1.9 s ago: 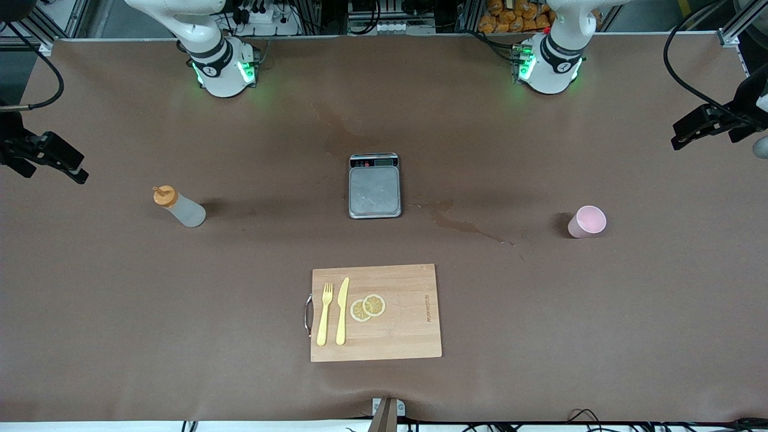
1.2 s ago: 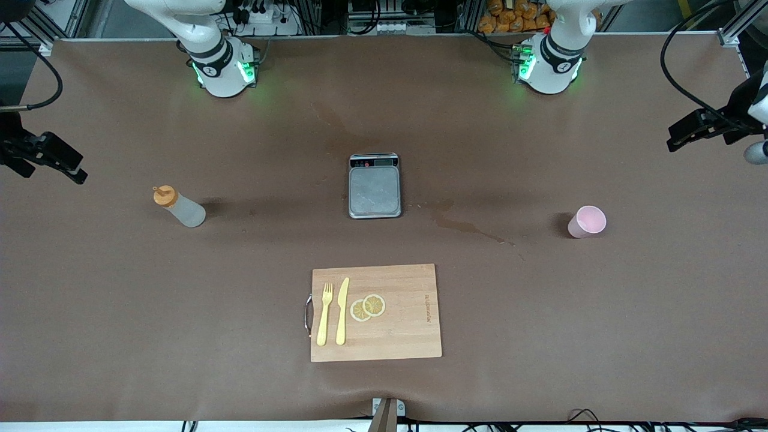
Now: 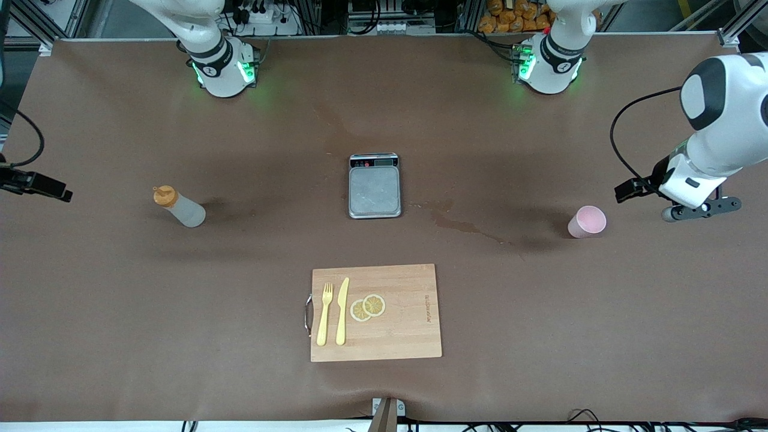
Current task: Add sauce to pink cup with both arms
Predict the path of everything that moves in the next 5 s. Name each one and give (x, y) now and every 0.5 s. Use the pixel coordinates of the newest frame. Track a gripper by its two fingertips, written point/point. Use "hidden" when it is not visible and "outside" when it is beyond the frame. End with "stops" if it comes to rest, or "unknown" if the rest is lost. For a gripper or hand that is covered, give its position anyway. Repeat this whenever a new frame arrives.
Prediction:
pink cup: (587, 222) (587, 222) (587, 222) (587, 222) (589, 222) (573, 220) (515, 206) (456, 191) (409, 179) (386, 183) (371, 185)
robot's left gripper: (620, 200)/(657, 193) (610, 215)/(643, 208) (597, 219)/(624, 213) (598, 217)/(610, 214) (602, 219)/(603, 218) (586, 216)/(588, 216) (522, 197)/(523, 197) (468, 182)/(470, 182) (421, 171)/(422, 171) (397, 176)/(399, 176) (380, 178)/(381, 177)
robot's right gripper: (26, 191)/(69, 198) (24, 206)/(62, 217) (57, 199)/(83, 218) (95, 193)/(110, 217) (132, 202)/(137, 229) (164, 202)/(169, 230) (174, 201)/(181, 228) (179, 196)/(188, 223) (185, 196)/(192, 217) (187, 199)/(192, 213) (184, 204)/(190, 217)

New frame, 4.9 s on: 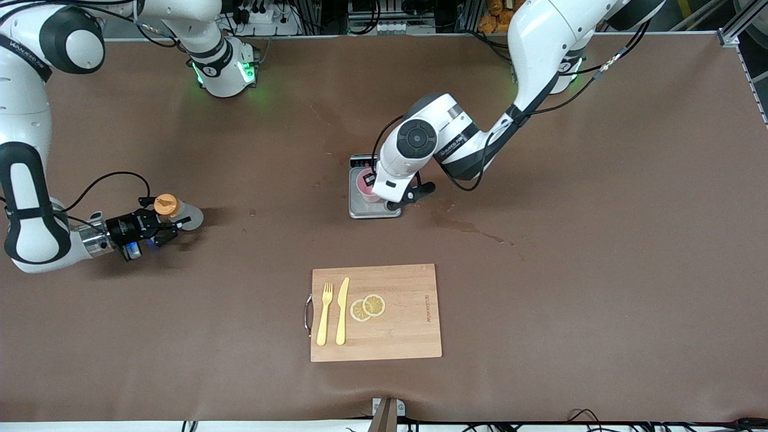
sauce bottle with orange cap: (179, 212) (179, 214) (193, 213) (207, 213) (233, 211) (264, 210) (295, 201) (316, 191) (321, 188) (324, 184) (325, 180)
robot's left gripper: (382, 177)/(383, 177) (381, 181)/(382, 180) (376, 184)/(387, 178) (371, 196)/(398, 178) (403, 208)/(431, 186) (478, 226)/(512, 208) (556, 218)/(599, 211) (618, 206)/(666, 202) (643, 188)/(693, 184) (654, 175)/(706, 170) (657, 169)/(707, 164)
robot's right gripper: (185, 203)/(190, 217) (184, 204)/(190, 218) (196, 204)/(205, 220) (214, 201)/(223, 217) (233, 198)/(242, 215) (261, 197)/(267, 213) (291, 188)/(295, 204) (306, 178)/(308, 194) (310, 175)/(310, 190) (309, 168)/(308, 182) (313, 159)/(311, 173)

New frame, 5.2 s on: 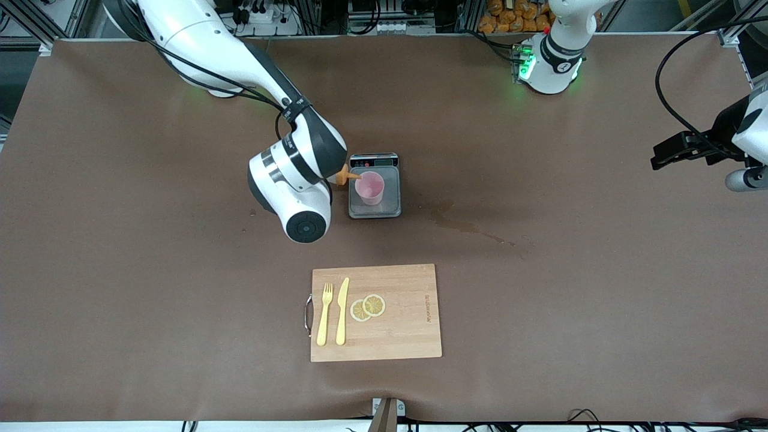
sauce bottle with orange cap: (325, 179) (324, 180) (323, 180) hidden hidden hidden (308, 186) (277, 190) (221, 195) (166, 200) (167, 209)
robot's left gripper: (655, 166)/(705, 161) (653, 169)/(700, 164) (652, 172)/(698, 167) (651, 172)/(697, 167) (649, 172)/(695, 167) (648, 172)/(694, 167) (647, 172)/(693, 167) (644, 172)/(690, 168) (644, 172)/(690, 168) (646, 174)/(692, 169) (649, 177)/(696, 172)
robot's right gripper: (311, 157)/(309, 172) (307, 154)/(305, 168) (304, 152)/(301, 166) (299, 151)/(296, 166) (299, 152)/(296, 167) (298, 155)/(294, 170) (293, 173)/(294, 188) (266, 182)/(274, 198) (198, 189)/(212, 203) (166, 194)/(179, 205) (170, 202)/(179, 213)

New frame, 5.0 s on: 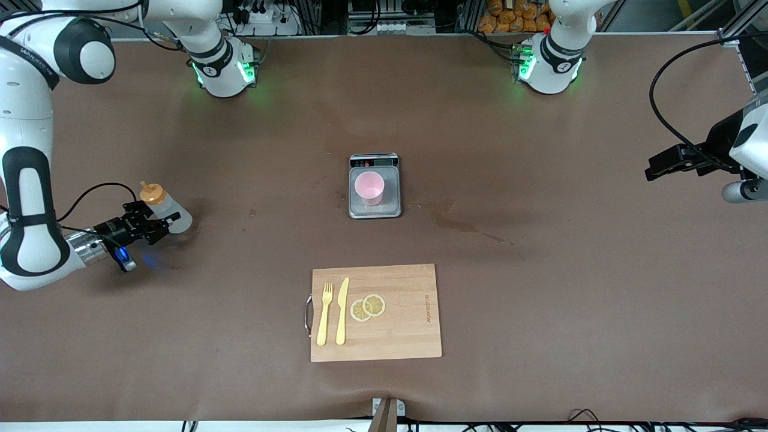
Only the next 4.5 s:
robot's left gripper: (649, 177)/(696, 171) (655, 182)/(702, 176) (655, 181)/(704, 175) (652, 177)/(701, 173) (650, 172)/(700, 167) (641, 167)/(691, 163) (642, 161)/(693, 156) stops
robot's right gripper: (170, 202)/(179, 213) (171, 206)/(180, 218) (165, 204)/(179, 224) (151, 207)/(166, 230) (129, 200)/(146, 222) (119, 190)/(151, 207) (109, 181)/(144, 199) (110, 179)/(145, 189) (90, 161)/(133, 168) (55, 177)/(101, 186)

